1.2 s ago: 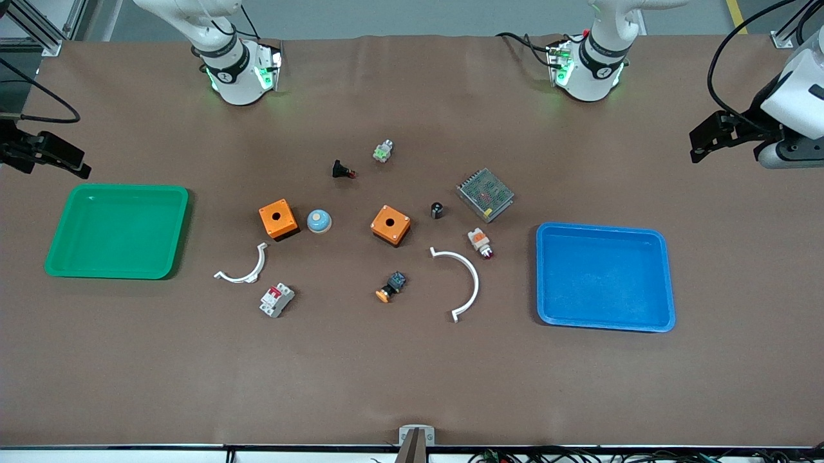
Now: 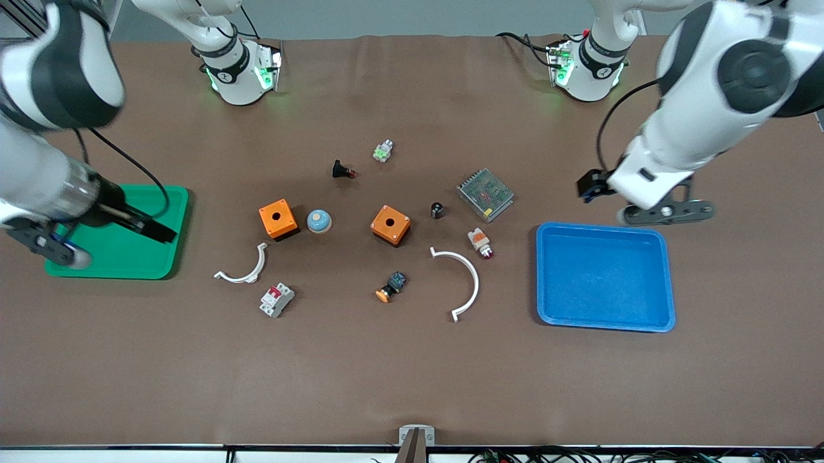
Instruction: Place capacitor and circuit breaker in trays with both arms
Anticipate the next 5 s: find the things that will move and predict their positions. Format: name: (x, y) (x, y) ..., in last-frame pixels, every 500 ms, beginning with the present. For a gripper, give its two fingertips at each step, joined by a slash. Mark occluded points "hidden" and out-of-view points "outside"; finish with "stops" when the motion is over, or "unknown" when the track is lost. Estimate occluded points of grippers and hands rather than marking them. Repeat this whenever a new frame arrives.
white and red circuit breaker: (277, 300) (277, 300) (277, 300) (257, 293) (216, 278) (174, 264) (151, 250) (149, 242) stops
robot's left gripper: (586, 200)/(634, 196) (499, 223)/(534, 213) (469, 231)/(494, 223) (467, 238)/(489, 232) (464, 236)/(485, 232) (463, 238)/(484, 235) (464, 239)/(484, 235) (464, 239)/(484, 236) (457, 235)/(477, 230) (443, 225)/(461, 218) (435, 219)/(453, 210)
robot's right gripper: (136, 217)/(172, 237) (222, 272)/(248, 297) (262, 293)/(282, 315) (265, 302)/(275, 311) (208, 292)/(222, 298) (151, 270)/(166, 272) (134, 250)/(148, 250) (126, 243)/(150, 242) (104, 254)/(143, 254) (80, 246)/(125, 250) (52, 220)/(102, 230)

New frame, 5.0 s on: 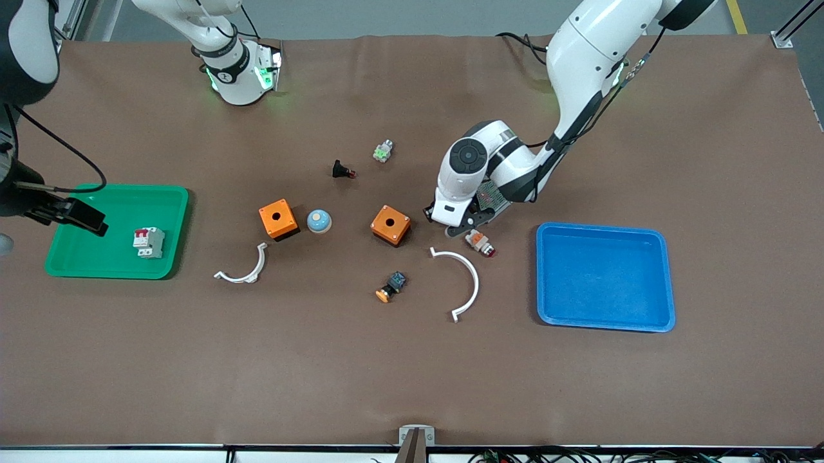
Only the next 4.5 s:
robot's left gripper: (435, 220)/(453, 211) (429, 213)/(446, 204) (430, 210)/(441, 203) (437, 218)/(446, 211) (541, 251)/(552, 244) (622, 272)/(633, 266) (612, 276)/(629, 268) (678, 271)/(720, 256) (711, 201)/(769, 195) (692, 156)/(749, 152)
robot's right gripper: (53, 221)/(103, 231) (27, 190)/(79, 201) (35, 187)/(86, 197) (19, 181)/(73, 187) (3, 175)/(59, 181) (7, 167)/(63, 174) stops

